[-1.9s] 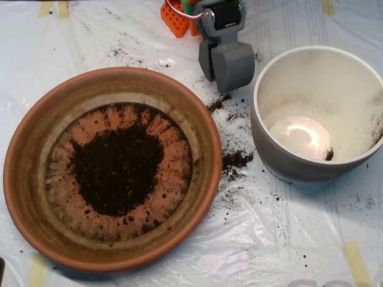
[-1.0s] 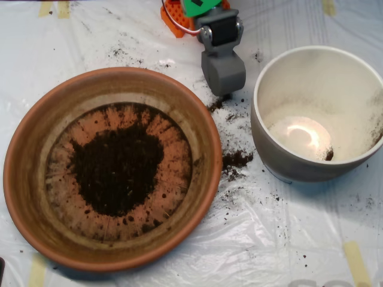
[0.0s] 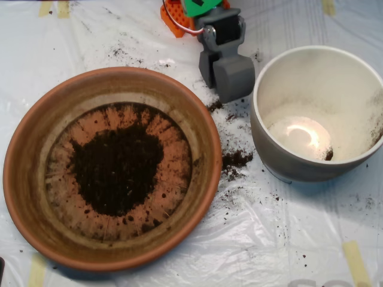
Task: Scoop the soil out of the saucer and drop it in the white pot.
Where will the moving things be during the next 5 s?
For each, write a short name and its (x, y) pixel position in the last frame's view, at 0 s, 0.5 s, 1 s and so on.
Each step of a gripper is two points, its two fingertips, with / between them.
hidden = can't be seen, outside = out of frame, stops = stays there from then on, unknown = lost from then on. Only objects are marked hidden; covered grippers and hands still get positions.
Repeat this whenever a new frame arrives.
gripper: (234, 92)/(225, 90) (218, 66)/(209, 72) (158, 86)/(162, 85) (142, 106)/(149, 89) (140, 131)/(150, 96) (134, 153)/(145, 112) (142, 160)/(149, 120) (140, 166)/(146, 132) (139, 174)/(141, 156) (138, 171)/(139, 170) (149, 153)/(149, 152)

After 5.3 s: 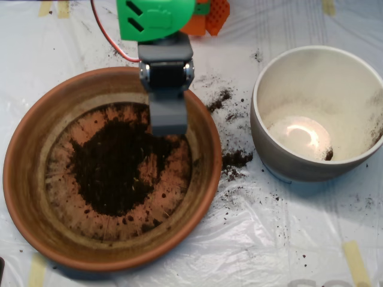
gripper: (166, 136)/(166, 136) (231, 105)/(230, 105) (330, 87)/(329, 87) (327, 95)/(279, 84) (330, 92)/(281, 83) (327, 85)/(278, 76) (239, 100)/(217, 84) (139, 125)/(149, 96) (123, 142)/(143, 100) (134, 156)/(148, 105) (136, 162)/(147, 112)

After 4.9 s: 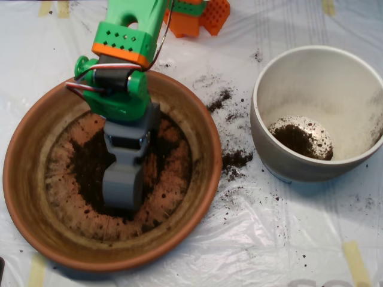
gripper: (136, 161)/(148, 108) (128, 168)/(137, 131) (125, 170)/(129, 157) (127, 166)/(127, 165) (139, 153)/(139, 151) (174, 135)/(174, 133) (207, 117)/(206, 116) (273, 109)/(271, 108) (321, 99)/(314, 96) (326, 90)/(282, 76) (326, 84)/(275, 67)

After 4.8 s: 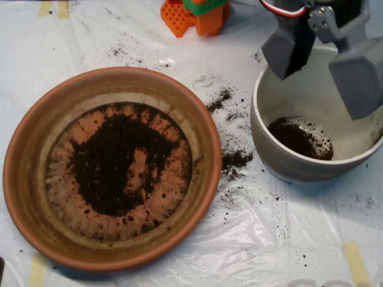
gripper: (327, 86)/(277, 70) (274, 84)/(237, 65) (143, 110)/(152, 81) (115, 132)/(137, 93) (124, 137)/(143, 84) (111, 147)/(133, 92) (115, 154)/(131, 108) (110, 160)/(115, 147) (121, 158)/(122, 157) (159, 135)/(159, 134) (226, 108)/(225, 107)

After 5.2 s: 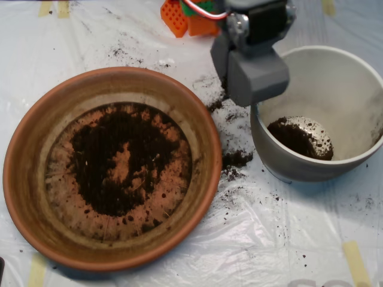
gripper: (267, 101)/(266, 101) (322, 101)/(312, 98) (329, 92)/(273, 74) (323, 89)/(266, 69) (312, 77)/(257, 59) (193, 101)/(189, 69) (120, 129)/(142, 83) (97, 130)/(126, 81) (101, 143)/(124, 96) (87, 157)/(96, 143) (101, 150)/(101, 149)

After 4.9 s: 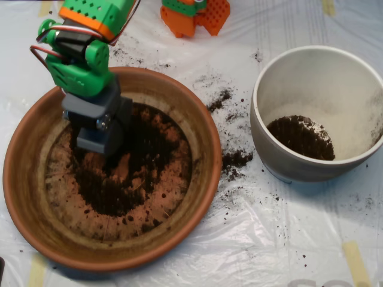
gripper: (97, 153)/(97, 152) (121, 140)/(121, 139) (189, 109)/(189, 109) (288, 87)/(288, 87) (322, 89)/(309, 84) (323, 84)/(270, 66) (319, 78)/(260, 58) (209, 102)/(200, 67) (124, 125)/(144, 79) (92, 123)/(118, 87) (65, 124)/(95, 105)

